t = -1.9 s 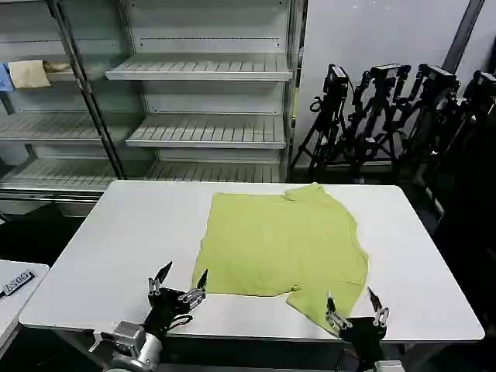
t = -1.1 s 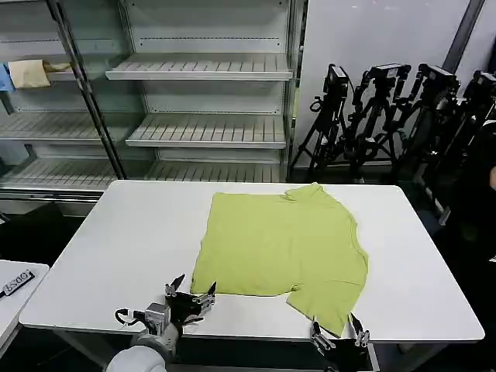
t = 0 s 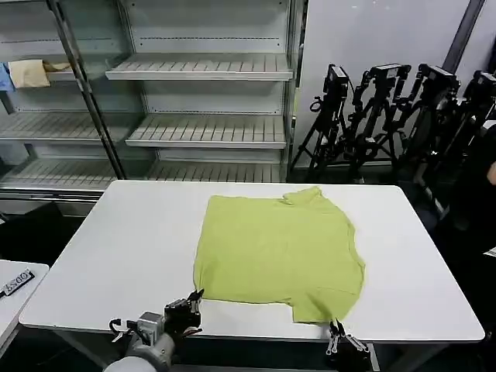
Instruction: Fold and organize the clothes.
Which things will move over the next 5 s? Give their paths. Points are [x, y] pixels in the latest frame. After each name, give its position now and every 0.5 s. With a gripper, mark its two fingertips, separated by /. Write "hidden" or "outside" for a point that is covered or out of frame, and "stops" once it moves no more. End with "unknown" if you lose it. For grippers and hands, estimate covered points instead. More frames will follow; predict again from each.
lime green T-shirt: [282, 253] [279, 257] [278, 249] [277, 243] [277, 243] [277, 243] [277, 243] [277, 243] [277, 243] [279, 246] [279, 261]
robot's left gripper: [201, 287]/[202, 287] [192, 283]/[193, 283] [191, 269]/[192, 269] [194, 258]/[195, 258] [198, 249]/[200, 249] [186, 246]/[212, 249] [184, 249]/[210, 252] [200, 253]/[201, 254] [200, 259]/[200, 259] [198, 264]/[198, 264] [195, 275]/[196, 275]
robot's right gripper: [332, 312]/[332, 312] [344, 299]/[344, 299] [347, 272]/[347, 272] [343, 256]/[343, 256] [338, 249]/[338, 249] [320, 253]/[347, 249] [331, 256]/[359, 252] [335, 265]/[363, 262] [343, 270]/[343, 270] [345, 273]/[345, 273] [350, 284]/[350, 284]

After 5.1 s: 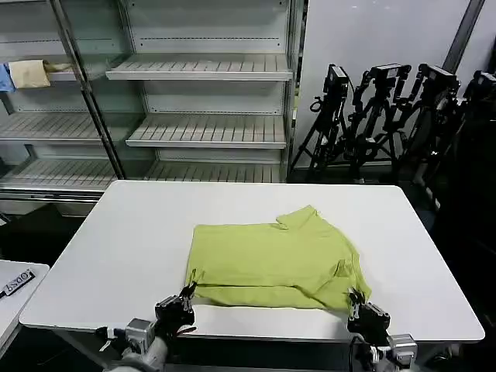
robot's left gripper: [194, 279]/[194, 279] [171, 288]/[201, 294] [167, 278]/[197, 283] [173, 250]/[200, 253] [177, 234]/[201, 236] [181, 230]/[204, 230] [195, 233]/[199, 233] [197, 235]/[200, 235] [193, 228]/[196, 228] [188, 223]/[190, 223] [178, 225]/[201, 224]
robot's right gripper: [350, 288]/[350, 288] [341, 294]/[373, 289] [337, 265]/[368, 261] [313, 232]/[339, 228] [301, 217]/[324, 214] [300, 217]/[322, 214] [310, 219]/[310, 219] [307, 221]/[307, 221] [308, 212]/[308, 212] [311, 203]/[311, 203] [305, 207]/[321, 203]

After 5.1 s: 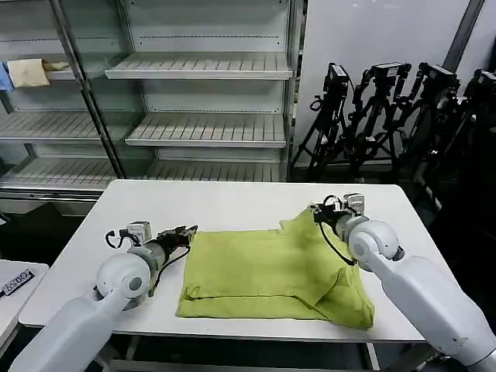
lime green T-shirt: [278, 272] [278, 272] [278, 273] [277, 273] [276, 272] [276, 272] [278, 279] [279, 285] [281, 288] stops
robot's left gripper: [178, 224]/[202, 224] [185, 227]/[208, 226] [199, 230]/[201, 230] [199, 232]/[200, 232] [196, 230]/[197, 230] [192, 224]/[193, 224] [190, 235]/[191, 235] [193, 256]/[194, 256] [181, 265]/[206, 267] [180, 265]/[205, 267] [186, 274]/[211, 273]
robot's right gripper: [302, 207]/[325, 203] [299, 208]/[321, 203] [309, 215]/[309, 215] [307, 216]/[307, 216] [308, 207]/[308, 207] [312, 206]/[312, 206] [326, 219]/[326, 219] [338, 244]/[338, 244] [330, 265]/[355, 262] [334, 265]/[359, 261] [347, 261]/[375, 257]

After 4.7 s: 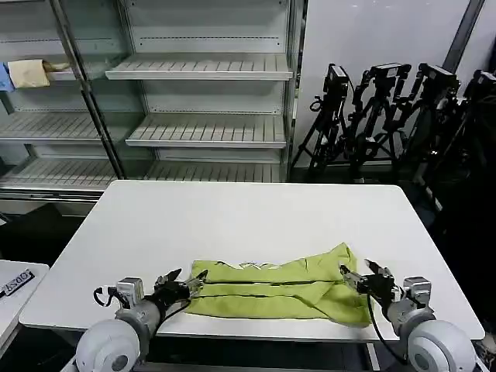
lime green T-shirt: [281, 289] [281, 289] [281, 289] [283, 289] [278, 289] [238, 284] [195, 277] [197, 276] [215, 277] [219, 277] [219, 279]
robot's left gripper: [180, 266]/[205, 266] [187, 275]/[213, 273] [202, 276]/[204, 275] [203, 279]/[205, 279] [199, 278]/[200, 278] [162, 266]/[163, 266] [100, 245]/[101, 244] [137, 231]/[138, 230] [189, 234]/[190, 234] [220, 251]/[240, 242] [231, 254]/[252, 246]
robot's right gripper: [339, 262]/[366, 258] [352, 264]/[381, 261] [355, 266]/[384, 263] [356, 264]/[385, 261] [356, 261]/[385, 258] [356, 258]/[386, 254] [357, 256]/[387, 253] [358, 257]/[388, 254] [359, 255]/[388, 252] [359, 253]/[388, 249] [357, 251]/[386, 247]

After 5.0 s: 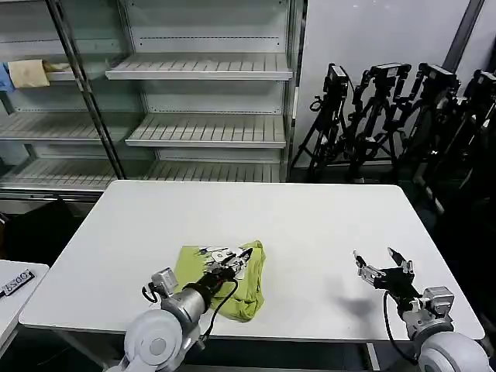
lime green T-shirt: [219, 279] [219, 279] [222, 279] [224, 279] [227, 279] [230, 279] [189, 265] [154, 261] [135, 259] [173, 257] [211, 255]
robot's left gripper: [231, 254]/[252, 246] [186, 247]/[207, 239] [166, 263]/[188, 255] [189, 261]/[198, 257] [195, 260]/[196, 259] [195, 254]/[195, 254] [176, 243]/[177, 242] [86, 195]/[87, 194] [167, 237]/[168, 237] [232, 236]/[239, 238] [255, 223]/[282, 232]

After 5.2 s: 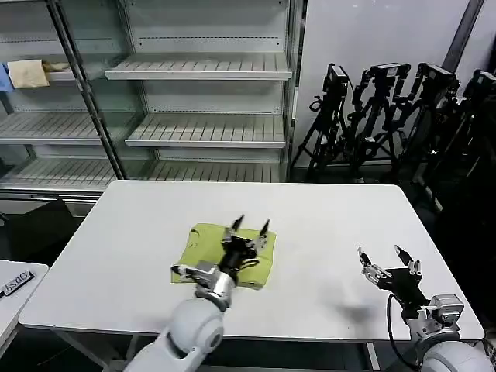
lime green T-shirt: [226, 254] [226, 254] [226, 254] [226, 254] [226, 254] [227, 254] [228, 254] [233, 253] [260, 255] [280, 254] [282, 253]
robot's left gripper: [247, 216]/[274, 222] [165, 219]/[195, 221] [123, 229]/[154, 229] [114, 233]/[146, 233] [118, 236]/[149, 236] [120, 236]/[151, 236] [122, 236]/[153, 236] [125, 236]/[156, 236] [132, 234]/[163, 235] [139, 235]/[170, 236] [140, 234]/[171, 235]
robot's right gripper: [362, 248]/[393, 245] [354, 243]/[385, 240] [340, 241]/[370, 238] [287, 247]/[312, 244] [251, 250]/[273, 251] [259, 248]/[259, 248] [264, 247]/[264, 247] [271, 247]/[271, 247] [298, 253]/[298, 253] [310, 244]/[329, 249] [322, 237]/[345, 238]

